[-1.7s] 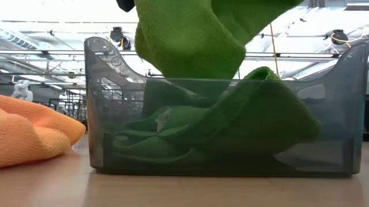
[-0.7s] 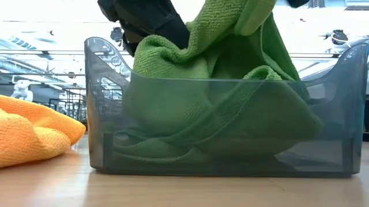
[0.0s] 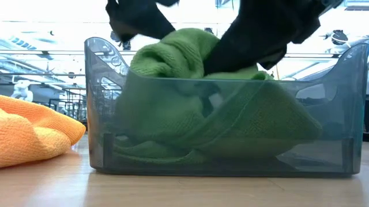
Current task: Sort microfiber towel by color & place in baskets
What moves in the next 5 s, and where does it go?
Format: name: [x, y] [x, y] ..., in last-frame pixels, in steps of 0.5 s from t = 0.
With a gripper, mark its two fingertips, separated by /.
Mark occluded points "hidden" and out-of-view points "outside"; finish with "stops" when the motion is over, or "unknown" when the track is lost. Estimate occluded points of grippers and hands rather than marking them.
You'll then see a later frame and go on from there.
green microfiber towel: [193, 89] [200, 89] [204, 93] [206, 98] [208, 103] [210, 100] [210, 99] [211, 103] [210, 105] [209, 107] [208, 109]
robot's left gripper: [177, 36]/[175, 2] [189, 38]/[190, 14] [195, 78]/[197, 63] [177, 21]/outside outside outside [112, 11]/outside [112, 14]/[105, 6] [116, 17]/[111, 9] [116, 17]/[111, 8] [111, 38]/[105, 33]
robot's right gripper: [204, 73]/[204, 73] [226, 86]/[226, 86] [217, 20]/[217, 20] [199, 94]/[199, 94] [199, 106]/[199, 106] [202, 26]/[202, 26] [173, 49]/[173, 49] [146, 72]/[146, 72] [145, 137]/[145, 137] [145, 92]/[145, 92] [162, 82]/[162, 82]

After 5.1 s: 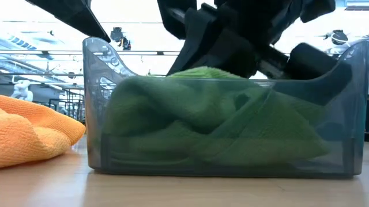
green microfiber towel: [208, 109] [200, 105] [196, 102] stops
translucent grey plastic bin: [226, 120] [218, 120] [213, 120] stops
orange microfiber towel: [32, 132] [32, 132] [32, 132] [32, 132] [32, 132] [32, 132] [32, 132] [34, 132] [38, 126] [41, 89] [73, 37]
robot's left gripper: [111, 40]/[105, 36] [111, 40]/[104, 33] [89, 43]/[75, 28] [7, 44]/outside outside outside outside outside outside outside outside
robot's right gripper: [159, 97]/[159, 97] [153, 129]/[153, 129] [164, 26]/[164, 26] outside outside [214, 1]/[214, 1] [223, 17]/[223, 17] stops

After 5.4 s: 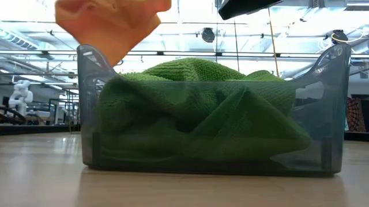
orange microfiber towel: [111, 23] [122, 50] [130, 78] [124, 99] [121, 106] [118, 110] [114, 114] stops
robot's left gripper: outside [139, 27]/[139, 27] [139, 61]/[139, 61] [130, 86]/[130, 86] [129, 89]/[129, 90] [132, 97]/[132, 98] [136, 96]/[135, 99] [134, 82]/[139, 81] [153, 68]/[157, 64] [160, 66]/[165, 61] [165, 59]/[170, 52]
robot's right gripper: [222, 16]/[222, 16] [219, 24]/[219, 24] [221, 36]/[221, 36] [235, 45]/[235, 45] [241, 31]/[241, 31] [238, 44]/[238, 44] [237, 50]/[237, 50] [228, 58]/[228, 58] [213, 76]/[213, 76] [207, 103]/[213, 104] [210, 117]/[216, 116]

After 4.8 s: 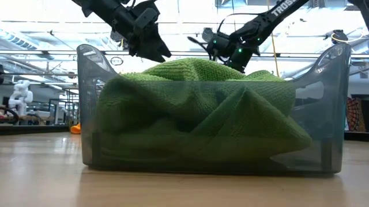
orange microfiber towel: hidden hidden hidden [193, 53] [199, 47] [201, 44] [195, 39] [199, 40] [186, 38] [162, 34] [141, 47]
robot's left gripper: [164, 60]/[169, 54] [166, 57]/[171, 50] [167, 56]/[172, 49] [183, 17]/[188, 10] [179, 5]/[185, 2] [174, 5]/outside [180, 5]/outside [193, 23]/[189, 13] [191, 21]/[191, 21] [160, 13]/[160, 13] [140, 25]/[140, 25]
robot's right gripper: [208, 107]/[216, 107] [215, 123]/[215, 123] [210, 77]/[210, 77] [203, 20]/[203, 20] [200, 12]/[200, 12] [199, 5]/[199, 5] outside outside [198, 2]/[198, 3] [222, 30]/[224, 33] [224, 50]/[226, 54]

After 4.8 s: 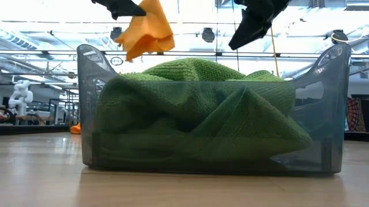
orange microfiber towel: [147, 32] [131, 69] hidden hidden hidden hidden hidden hidden hidden hidden hidden
robot's left gripper: [144, 14]/[144, 14] [136, 53]/[137, 53] [137, 86]/[137, 86] [133, 104]/[134, 103] [129, 85]/[130, 86] [134, 87]/[141, 86] [137, 115]/[137, 115] [136, 116]/[136, 116] [140, 80]/[141, 80] [160, 69]/[161, 69] [166, 63]/[166, 62]
robot's right gripper: [229, 45]/[231, 48] [224, 54]/[225, 57] [225, 50]/[225, 55] [225, 50]/[225, 54] [226, 52]/[225, 55] [226, 51]/[225, 55] [226, 52]/[226, 56] [227, 52]/[226, 56] [226, 58]/[227, 61] [248, 74]/[251, 72] [260, 90]/[263, 89]

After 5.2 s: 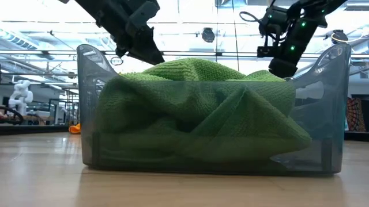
teal microfiber towel: [314, 122] [314, 122] [314, 122] [289, 101] [264, 79] [245, 38] [239, 24] [242, 26] [219, 31] [216, 36] [201, 47]
robot's left gripper: [165, 65]/[165, 65] [165, 65]/[166, 64] [164, 66]/[164, 66] [163, 67]/[164, 67] [168, 62]/[168, 62] [170, 58]/[171, 57] [164, 20]/[166, 12] outside [184, 7]/outside [195, 18]/[198, 11] [163, 39]/[163, 35]
robot's right gripper: [266, 94]/[268, 91] [276, 110]/[271, 106] [284, 126]/[275, 121] [284, 130]/[284, 130] [268, 59]/[268, 59] outside outside outside outside outside [211, 20]/[211, 20]

